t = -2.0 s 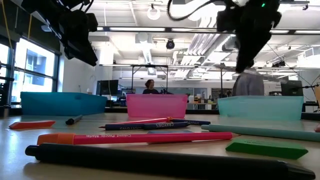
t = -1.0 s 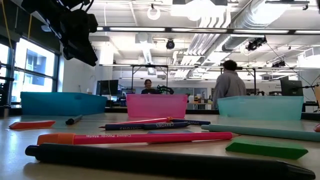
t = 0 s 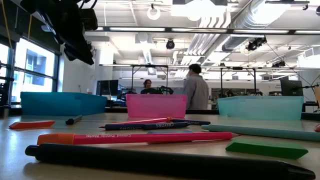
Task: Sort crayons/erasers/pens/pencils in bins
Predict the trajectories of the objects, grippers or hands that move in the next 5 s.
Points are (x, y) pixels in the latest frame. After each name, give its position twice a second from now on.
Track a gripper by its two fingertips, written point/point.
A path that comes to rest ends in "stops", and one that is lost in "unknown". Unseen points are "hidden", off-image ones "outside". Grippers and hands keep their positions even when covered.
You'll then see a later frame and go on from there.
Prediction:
red-orange eraser: (32, 125) (32, 125) (32, 125) (32, 125) (32, 125) (32, 125) (32, 125) (32, 125) (30, 125) (29, 125) (80, 96)
robot's left gripper: (93, 64)/(91, 59) (83, 76)/(81, 68) (81, 62)/(81, 51) (76, 56)/(80, 48) (61, 76)/(69, 69) (43, 101)/(53, 97) (40, 116)/(50, 113) (32, 129)/(41, 128) (29, 134)/(33, 135) (37, 132)/(39, 132) (96, 94)/(99, 92)
robot's right gripper: outside outside (305, 34)/(310, 42) (264, 40)/(269, 44) (258, 46)/(261, 48) (257, 51)/(260, 52) (257, 53)/(260, 53) (256, 52)/(259, 53) (255, 52)/(258, 53) (253, 51)/(257, 52) (252, 51)/(256, 52)

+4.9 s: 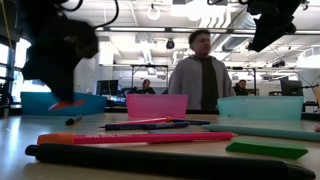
red-orange eraser: (66, 105) (135, 63) (147, 65) (153, 70) (153, 80) hidden hidden hidden hidden hidden hidden
robot's left gripper: (77, 106)/(79, 104) (136, 65)/(138, 63) (147, 65)/(149, 64) (153, 67)/(155, 66) (154, 85)/(156, 83) (152, 99)/(154, 98) (149, 101)/(153, 100) (147, 90)/(153, 86) (142, 58)/(147, 53) (136, 62)/(141, 58) (134, 63)/(140, 59)
robot's right gripper: (253, 51)/(256, 52) (245, 47)/(249, 49) (240, 43)/(246, 46) (237, 50)/(241, 50) (228, 50)/(231, 51) (228, 50)/(232, 50) (225, 49)/(229, 50) (223, 49)/(226, 51) (251, 62)/(250, 64) (271, 63)/(267, 65) (305, 84)/(295, 87)

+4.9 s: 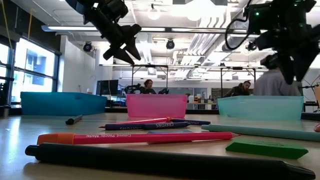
pink pencil with orange cap: (318, 129) (318, 129) (318, 129) (318, 129) (318, 129) (318, 129) (315, 126) (312, 124) (275, 118) (234, 99) (193, 73)
robot's left gripper: (134, 63)/(140, 59) (134, 63)/(140, 60) (134, 63)/(140, 60) (134, 63)/(140, 60) (136, 62)/(141, 59) (136, 62)/(141, 59) (136, 62)/(141, 59) (133, 65)/(138, 61) (126, 68)/(129, 63) (124, 67)/(127, 62) (127, 63)/(128, 56)
robot's right gripper: (300, 82)/(291, 84) outside/(307, 93) outside/(314, 106) outside/(311, 109) outside/(308, 118) outside/(314, 130) (318, 131)/(311, 131) (312, 129)/(312, 129) (282, 121)/(282, 121) (242, 104)/(242, 104) (196, 77)/(196, 77)

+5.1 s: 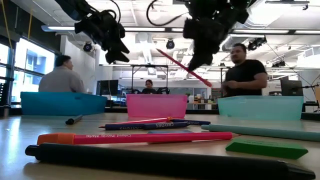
pink pencil with orange cap: (185, 67) (165, 42) (163, 40) (163, 41) (163, 42) (157, 50) (130, 68) (106, 75) (82, 82) (80, 91) hidden
robot's left gripper: (129, 60)/(129, 52) (143, 43)/(139, 33) (154, 30)/(151, 19) (155, 22)/(154, 16) (155, 22)/(155, 22) (153, 34)/(153, 34) (125, 46)/(126, 46) (94, 51)/(95, 51) (89, 67)/(89, 66) (87, 81)/(88, 81) (87, 85)/(89, 84)
robot's right gripper: (187, 71)/(187, 71) (166, 46)/(166, 46) (163, 42)/(163, 42) (163, 42)/(163, 42) (162, 41)/(163, 42) (164, 43)/(166, 46) (168, 48)/(171, 50) (170, 49)/(172, 52) (170, 51)/(173, 53) (172, 53)/(175, 56) (172, 53)/(175, 56)

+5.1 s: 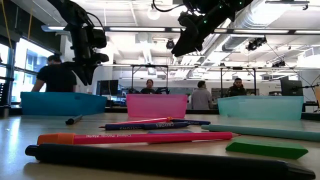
dark blue crayon: (190, 122) (190, 122) (190, 122) (190, 122) (190, 122) (190, 122) (190, 122) (192, 122) (197, 121) (200, 111) (206, 82)
robot's left gripper: (87, 85)/(90, 84) (94, 72)/(98, 71) (106, 43)/(108, 41) (104, 44)/(106, 42) (103, 46)/(105, 43) stops
robot's right gripper: (172, 53)/(174, 56) (168, 49)/(172, 52) (175, 41)/(179, 45) (183, 61)/(190, 67) (188, 86)/(197, 91) (188, 104)/(197, 106) (186, 116)/(193, 117) (203, 127)/(211, 126) (213, 128)/(213, 127) (215, 123)/(215, 123) (211, 88)/(212, 88)

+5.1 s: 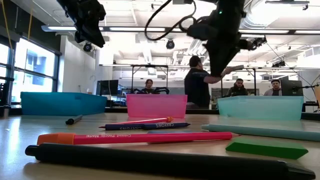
dark blue crayon: (207, 75) (225, 49) (246, 46) (244, 76) hidden hidden hidden hidden hidden hidden hidden
robot's left gripper: (103, 47)/(104, 44) (103, 46)/(105, 44) (109, 43)/(111, 41) (120, 34)/(121, 31) (133, 35)/(135, 33) (136, 44)/(138, 41) (126, 56)/(128, 54) (112, 60)/(116, 58) (104, 57)/(109, 54) (83, 71)/(89, 69) (79, 79)/(87, 77)
robot's right gripper: (214, 77)/(214, 77) (229, 48)/(229, 48) (250, 47)/(250, 47) (248, 81)/(248, 81) (246, 97)/(247, 97) (250, 109)/(250, 109) (248, 109)/(252, 110) (240, 93)/(246, 93) (226, 68)/(232, 69) (223, 65)/(226, 66) (221, 64)/(224, 65)

